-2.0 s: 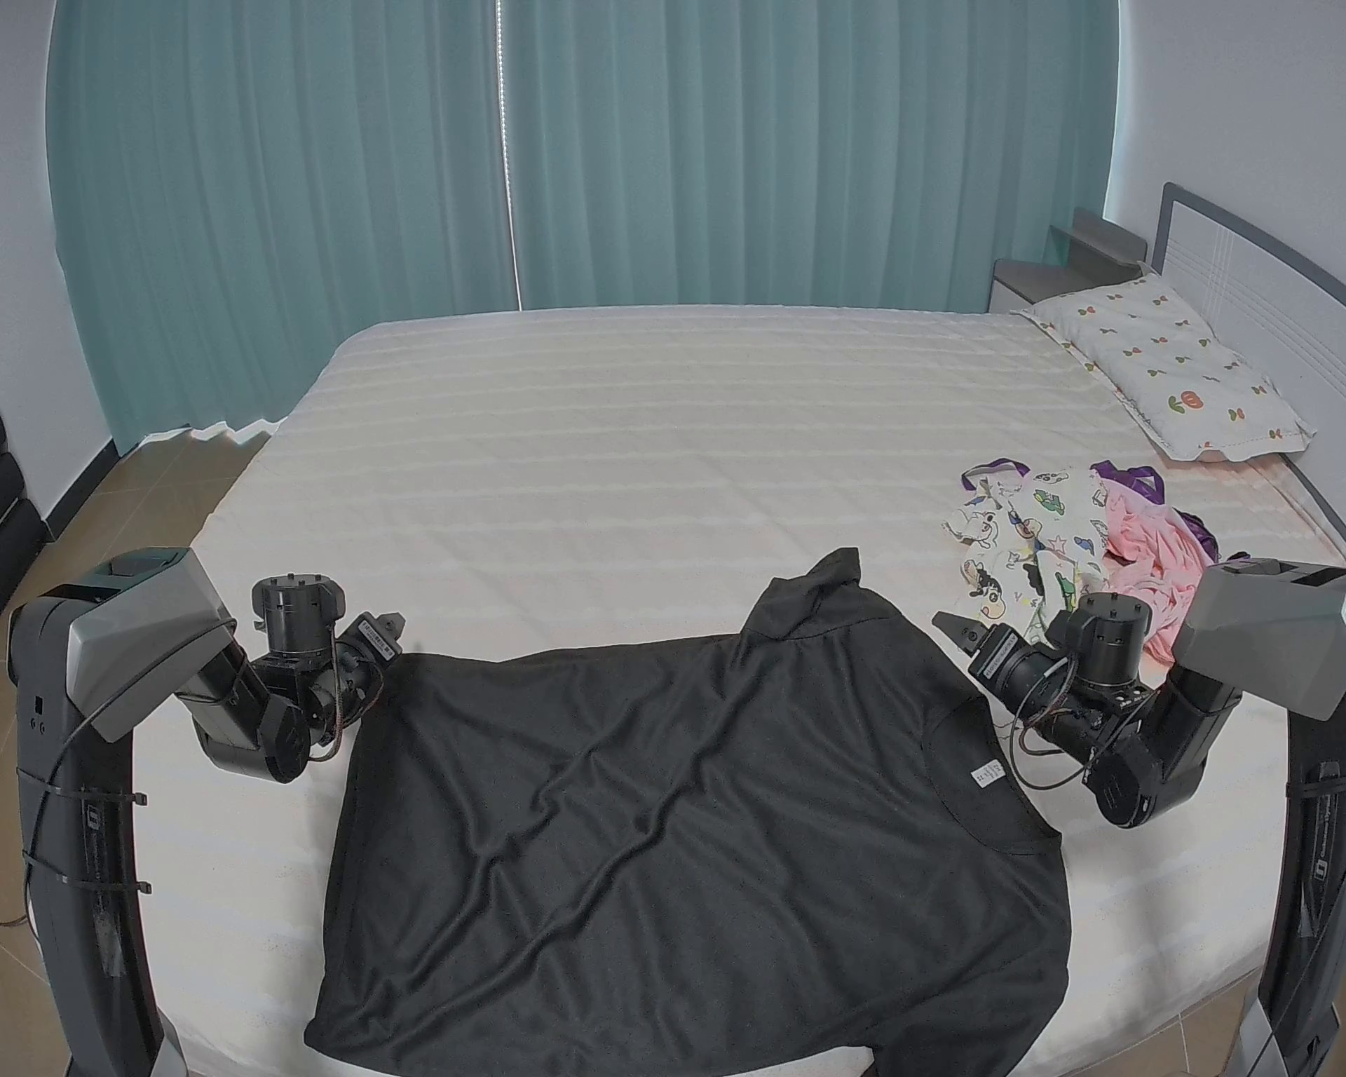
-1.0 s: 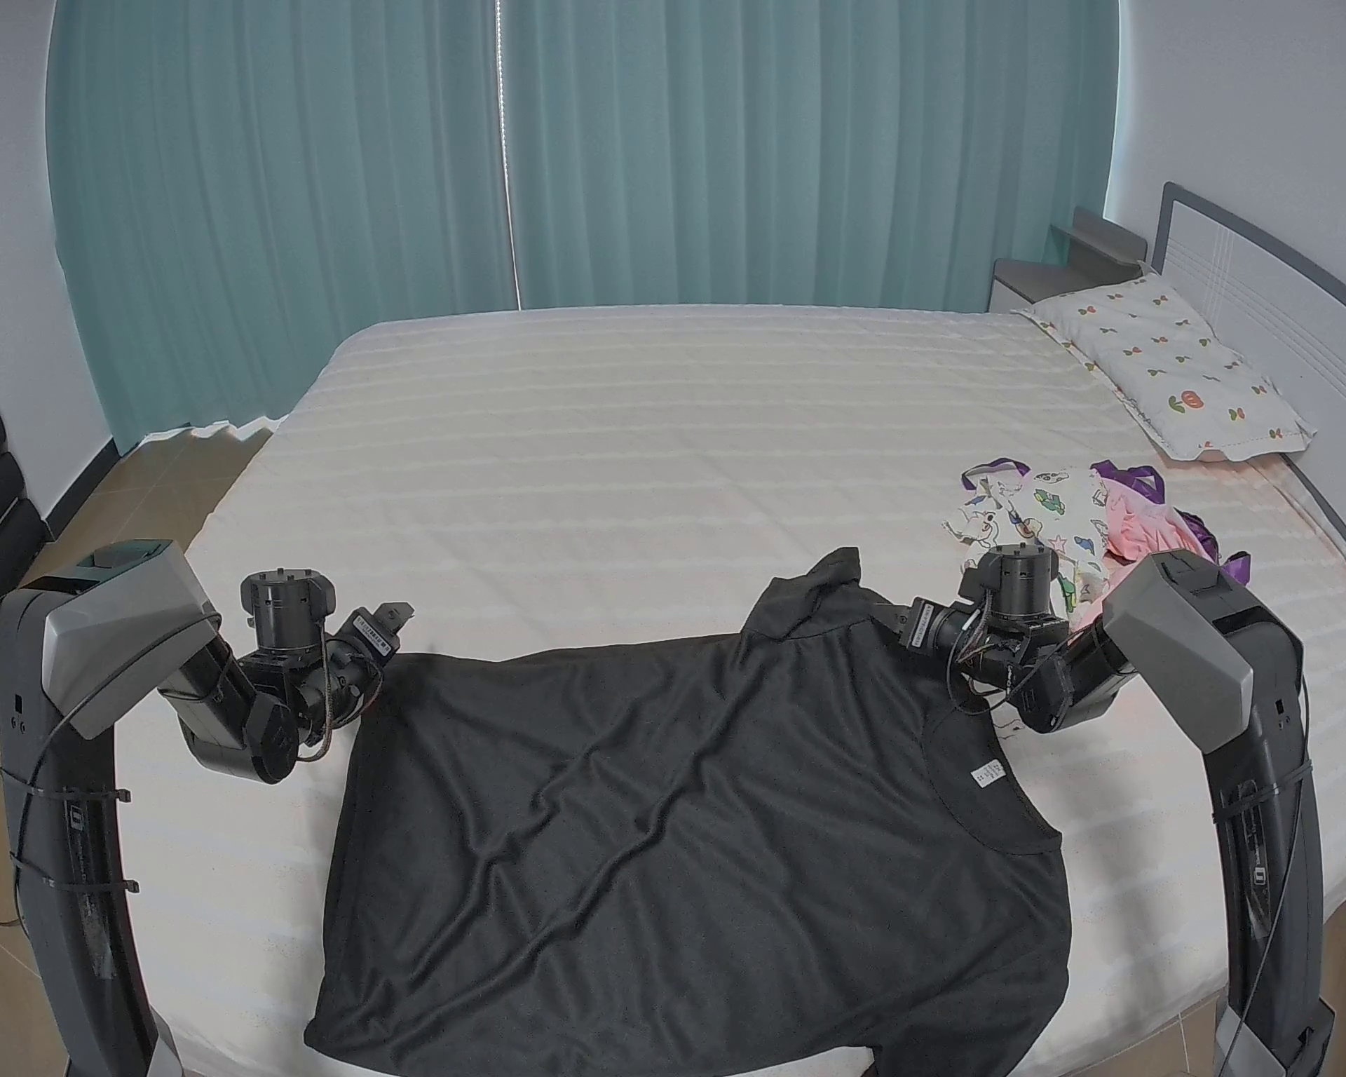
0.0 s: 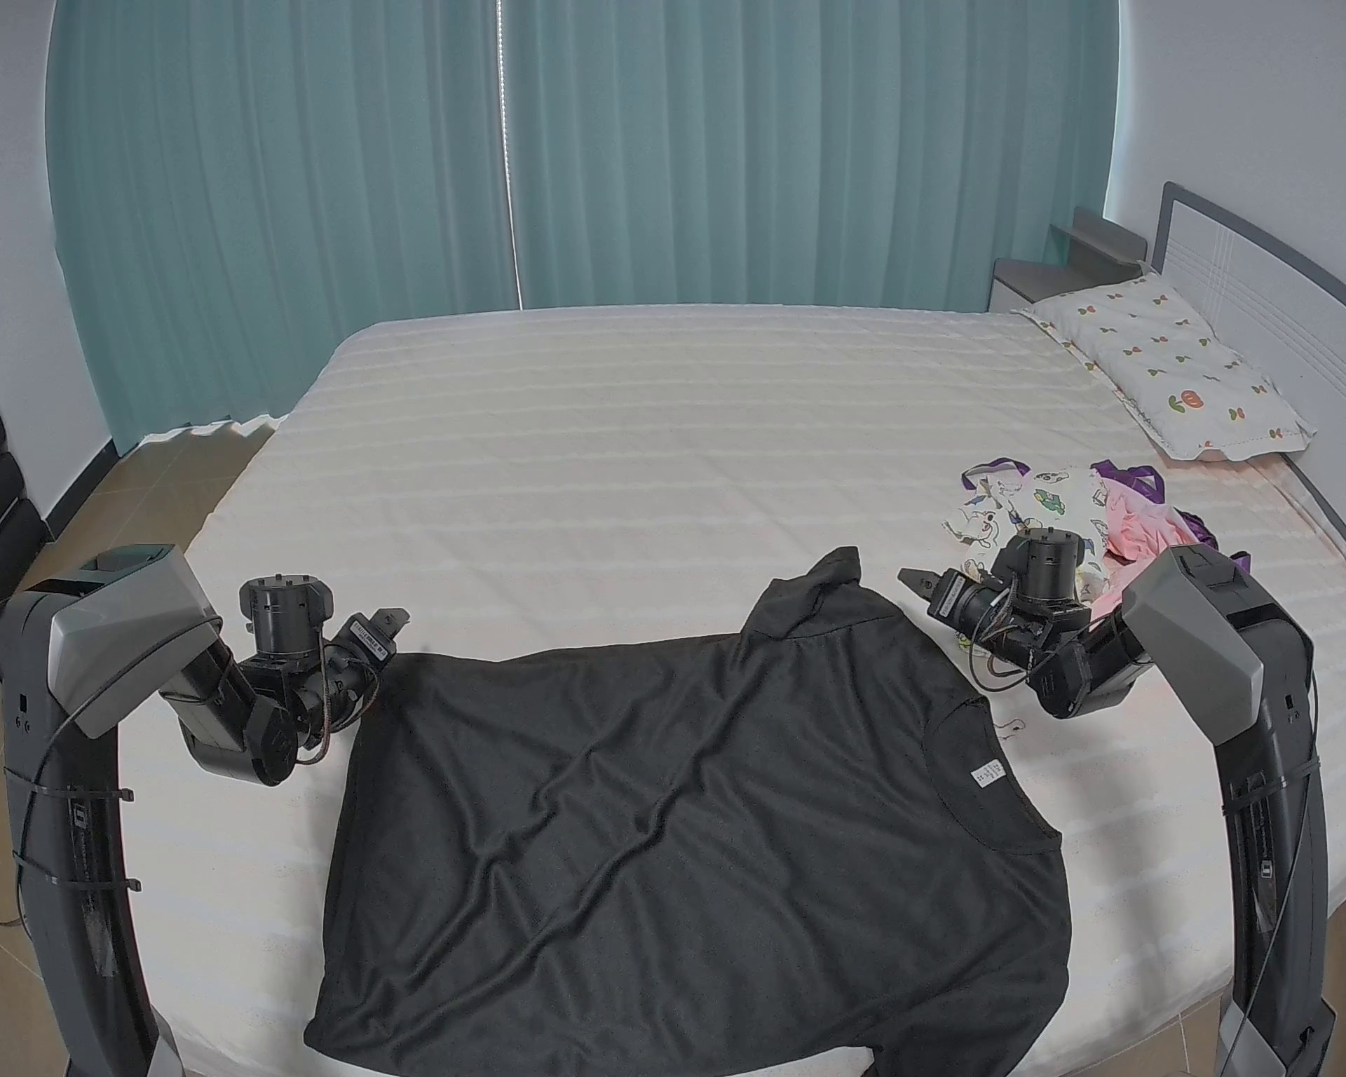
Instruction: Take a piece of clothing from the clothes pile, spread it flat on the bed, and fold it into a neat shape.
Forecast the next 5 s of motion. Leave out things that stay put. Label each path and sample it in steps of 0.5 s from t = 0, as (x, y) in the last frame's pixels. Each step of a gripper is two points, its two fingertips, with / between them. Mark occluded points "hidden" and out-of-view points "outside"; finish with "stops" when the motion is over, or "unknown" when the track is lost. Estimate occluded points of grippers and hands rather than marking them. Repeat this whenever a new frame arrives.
black T-shirt: (711, 854) (711, 854) (713, 850) (717, 848) (717, 846) (711, 827) (709, 828) (708, 830) (707, 831) (707, 818) (707, 786)
robot's left gripper: (353, 680)/(404, 618) (353, 679)/(404, 617) (355, 681)/(406, 620) (361, 680)/(412, 620) (397, 652)/(400, 649) (380, 629)/(383, 625) (365, 627)/(368, 623) (359, 643)/(381, 615) (332, 657)/(378, 594) (302, 727)/(352, 658) (323, 889)/(367, 814)
robot's right gripper: (904, 569)/(957, 600) (866, 590)/(925, 620) (906, 599)/(909, 601) (928, 583)/(931, 585) (925, 583)/(928, 585) (934, 548)/(937, 550) (917, 548)/(920, 550) (908, 561)/(924, 569) (900, 559)/(960, 593) (935, 608)/(997, 649) (993, 743)/(1038, 809)

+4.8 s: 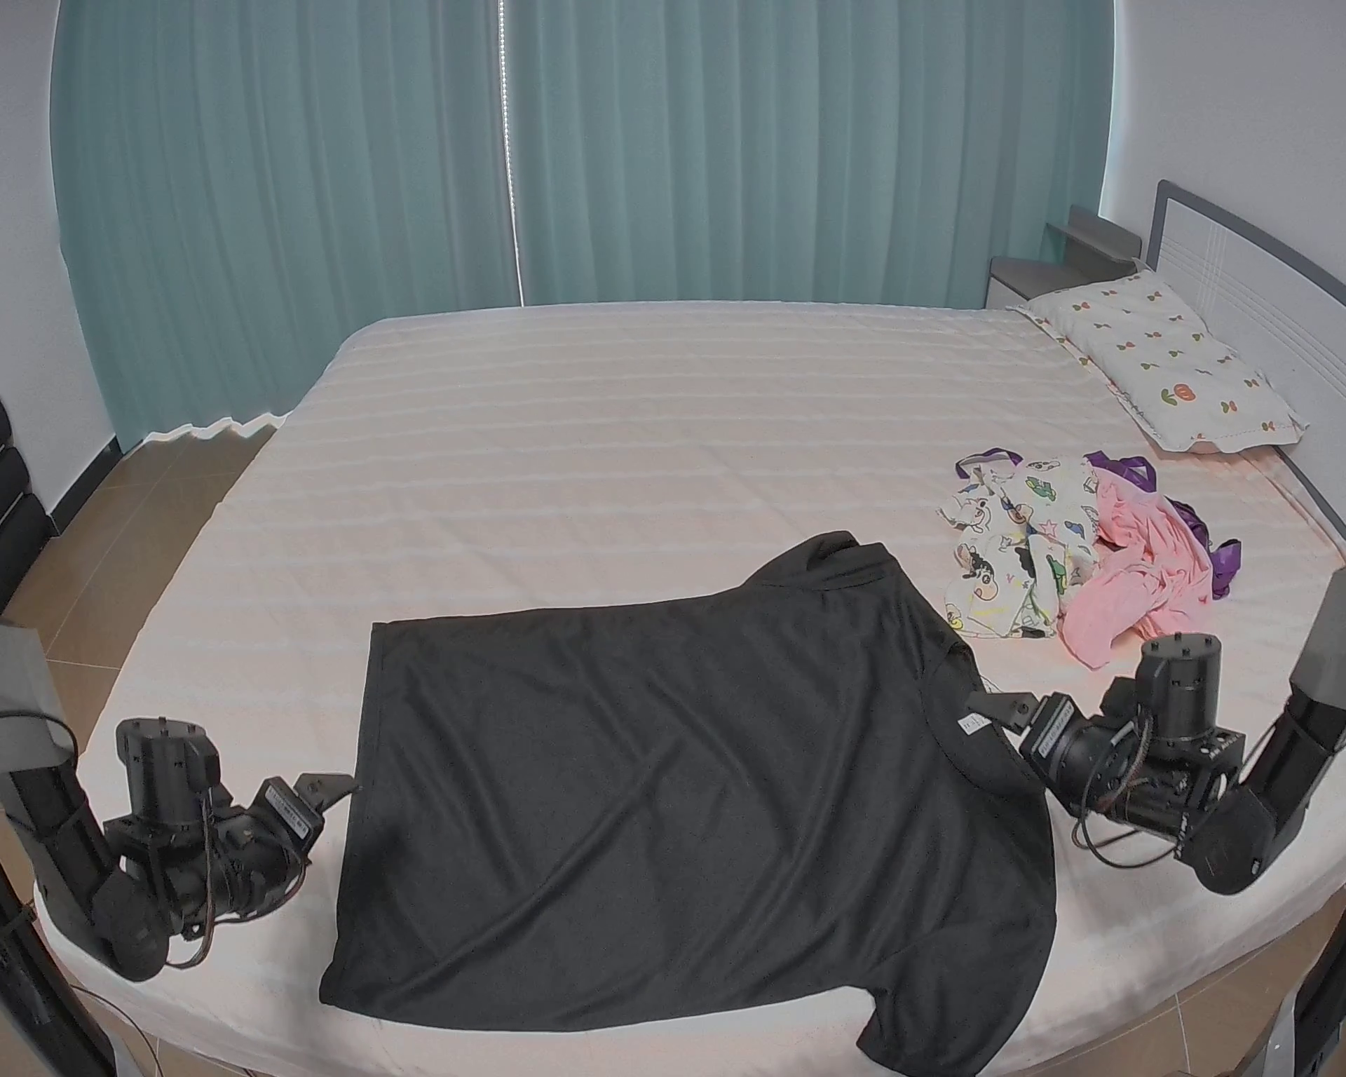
black T-shirt: (707, 799) (707, 766) stops
robot's left gripper: (309, 858)/(356, 785) (324, 917)/(381, 851) (331, 950)/(401, 895) (329, 965)/(405, 917) (358, 935)/(395, 909) (374, 879)/(378, 876) (372, 861)/(375, 857) (375, 869)/(378, 865) (375, 877)/(378, 873) stops
robot's right gripper: (975, 698)/(1026, 759) (1002, 762)/(1048, 827) (1005, 775)/(1052, 838) (1004, 777)/(1051, 840) (1003, 779)/(1050, 842) (999, 810)/(1053, 863) (997, 852)/(1057, 896) (987, 831)/(1038, 872) (1018, 842)/(1021, 844) (991, 797)/(1014, 811) (996, 851)/(1054, 877)

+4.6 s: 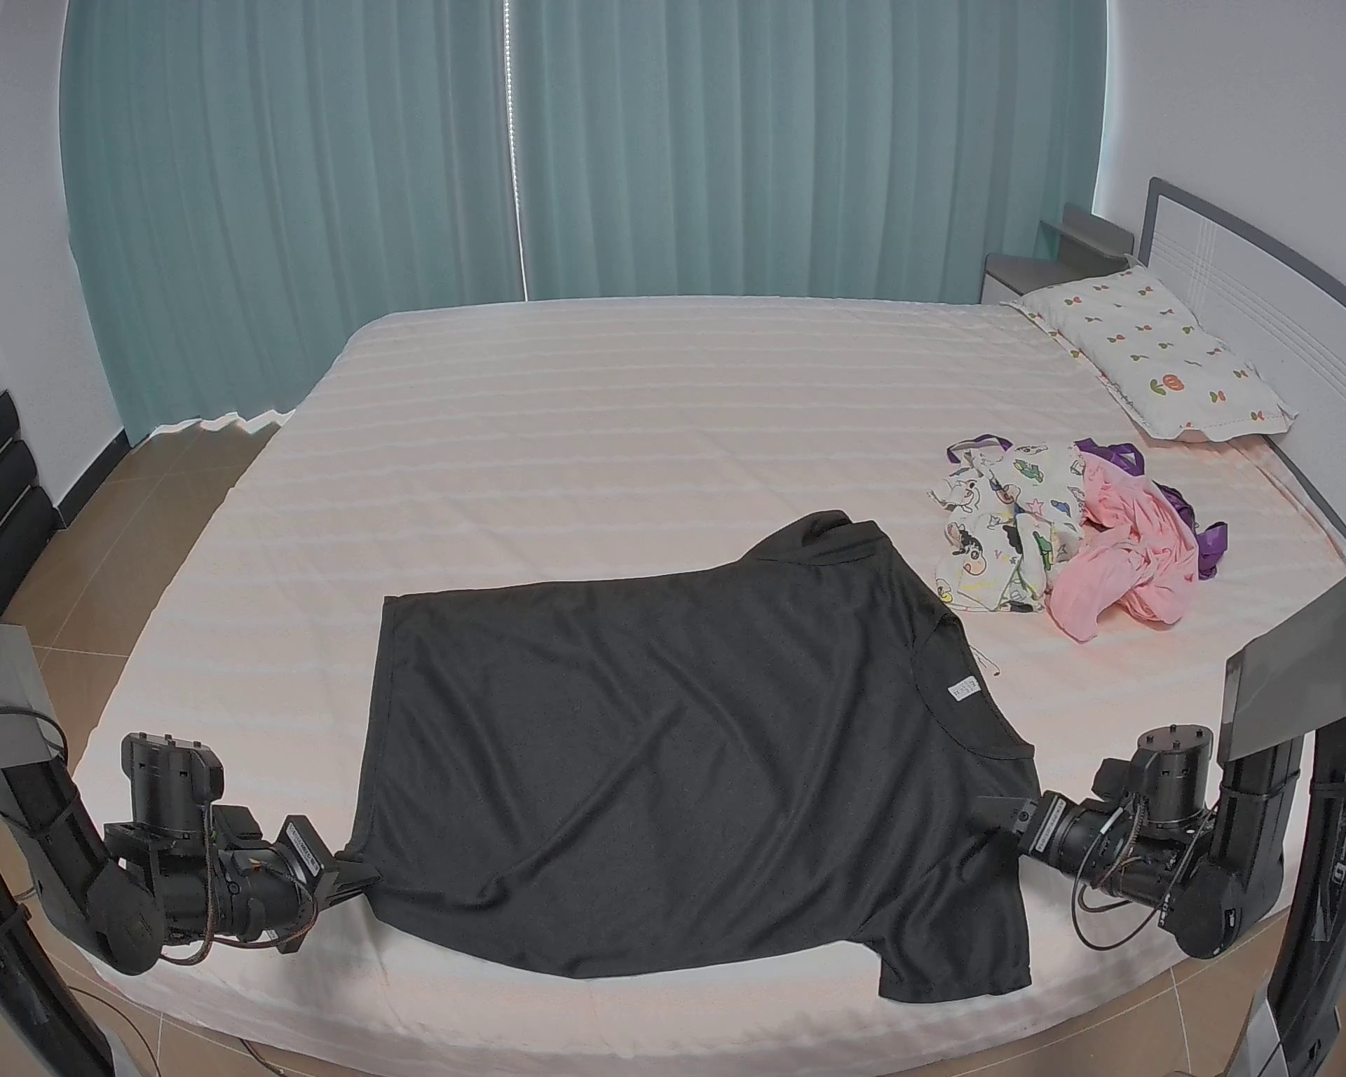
black T-shirt: (707, 757) (707, 757) (707, 757) (708, 757) (709, 757) (710, 776) (713, 793) (719, 818) (721, 831) (720, 812) (716, 789)
robot's left gripper: (375, 878)/(378, 874) (376, 883)/(379, 879) (376, 884)/(378, 879) (376, 883)/(378, 879) (371, 890)/(373, 886) (366, 935)/(369, 932) (362, 975)/(366, 973) (376, 1021)/(381, 1019) (372, 1043)/(377, 1042) (373, 972)/(377, 969) (339, 921)/(343, 917)
robot's right gripper: (981, 797)/(1027, 823) (991, 871)/(1050, 893) (959, 910)/(1024, 918) (958, 931)/(1022, 930) (1010, 974)/(1014, 974) (1042, 979)/(1046, 979) (1058, 986)/(1063, 986) (1084, 1000)/(1088, 999) (1091, 1009)/(1095, 1008) (1091, 943)/(1095, 943) (1102, 828)/(1106, 829)

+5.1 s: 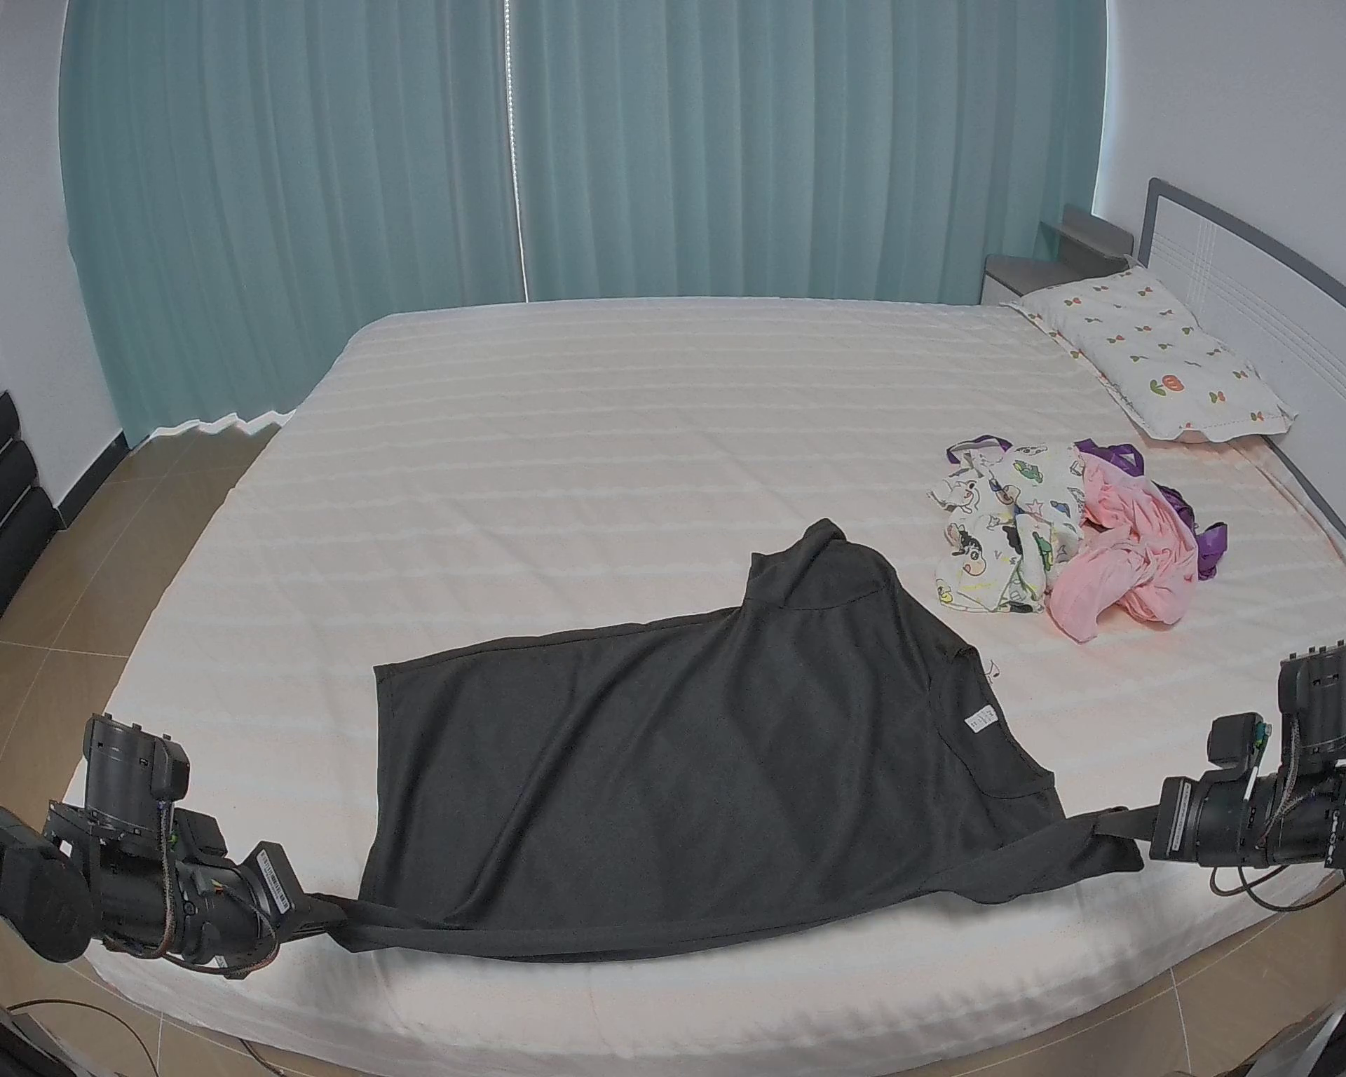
robot's left gripper: (340, 920)/(344, 916) (340, 879)/(344, 875) (368, 835)/(372, 830) (383, 823)/(387, 818) (362, 859)/(419, 786) (360, 866)/(404, 779) stops
robot's right gripper: (1102, 821)/(1106, 821) (1086, 759)/(1090, 760) (1039, 725)/(1043, 726) (1011, 741)/(1015, 743) (979, 695)/(1036, 753) (962, 691)/(1014, 771) (941, 718)/(994, 791) (939, 704)/(989, 777) (971, 748)/(977, 756) (987, 746)/(990, 750) (1004, 733)/(1008, 737)

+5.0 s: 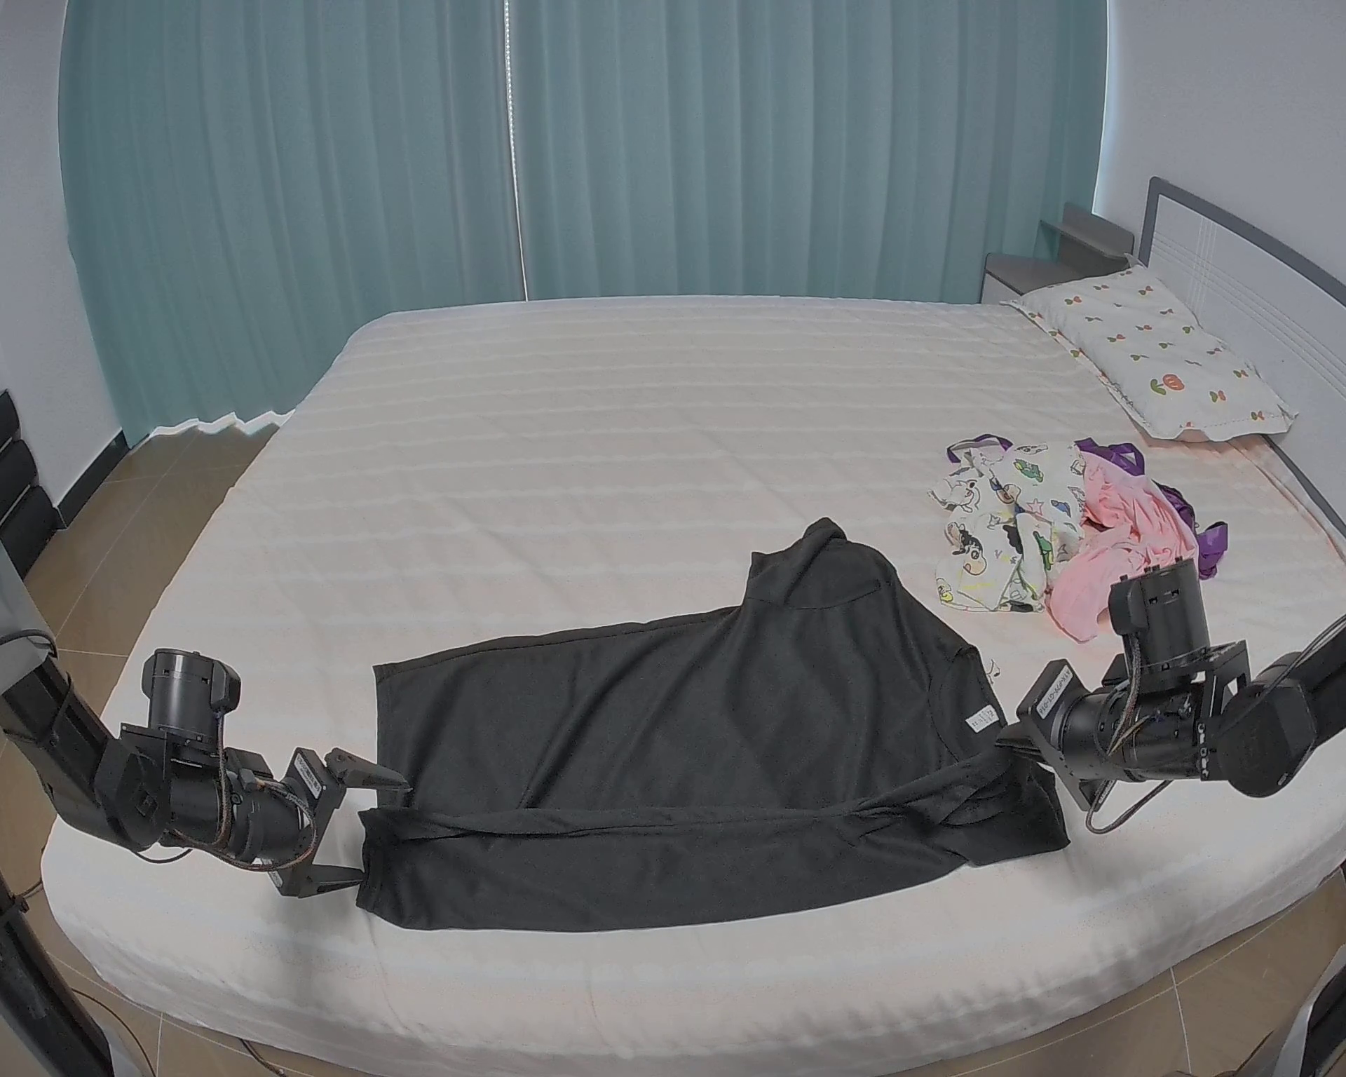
robot's left gripper: (364, 873)/(406, 786) (364, 873)/(406, 786) (364, 874)/(406, 787) (364, 875)/(406, 788) (364, 875)/(406, 788) (364, 876)/(406, 789) (364, 876)/(406, 790) (364, 876)/(405, 789) (353, 826)/(392, 738) (378, 835)/(436, 766) (388, 849)/(448, 780)
robot's right gripper: (1004, 733)/(1008, 737) (1024, 713)/(1027, 718) (1008, 779)/(1056, 830) (1000, 762)/(1075, 824) (983, 753)/(1052, 805) (969, 744)/(1033, 795) (1025, 749)/(1028, 752) (1021, 718)/(1023, 721) (1020, 711)/(1023, 715) (1026, 715)/(1029, 719) (1028, 721)/(1030, 724)

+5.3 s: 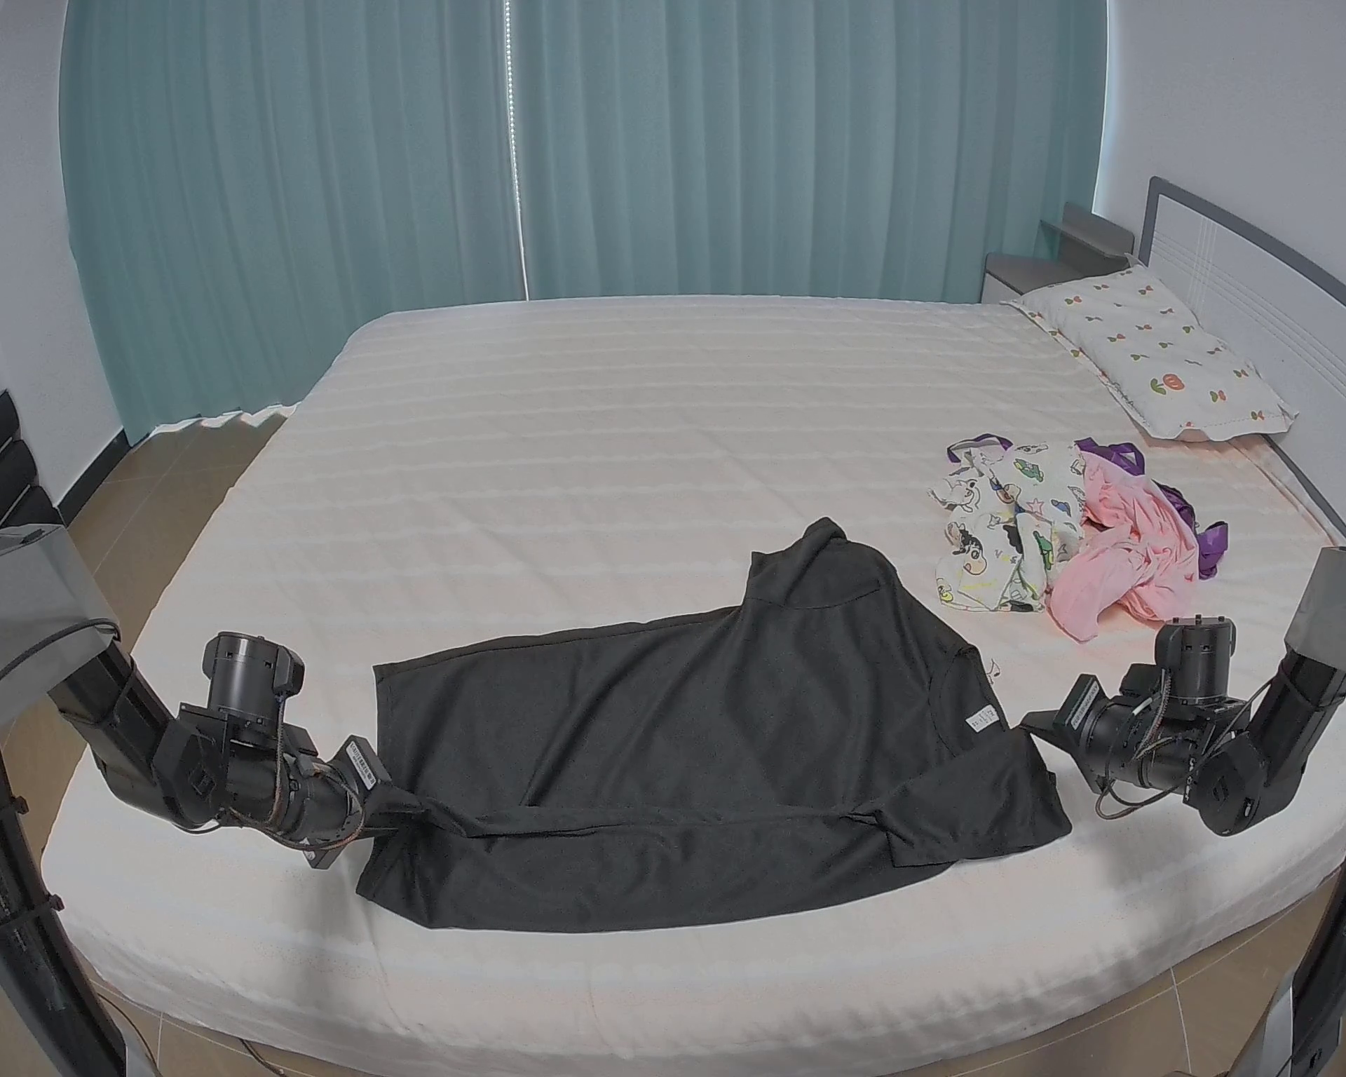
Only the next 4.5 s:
robot's left gripper: (406, 822)/(421, 805) (389, 812)/(392, 808) (387, 826)/(390, 822) (386, 822)/(389, 818) (383, 817)/(386, 813) (356, 836)/(404, 756) (397, 792)/(438, 695) (441, 816)/(487, 729) (452, 811)/(498, 727) (413, 758)/(442, 671)
robot's right gripper: (1027, 716)/(1029, 720) (1030, 694)/(1032, 697) (1025, 690)/(1027, 694) (1025, 673)/(1027, 676) (1021, 684)/(1023, 687) (1008, 669)/(1040, 723) (1019, 670)/(1050, 727) (1001, 688)/(1034, 747) (993, 696)/(1027, 754) (992, 698)/(1026, 756)

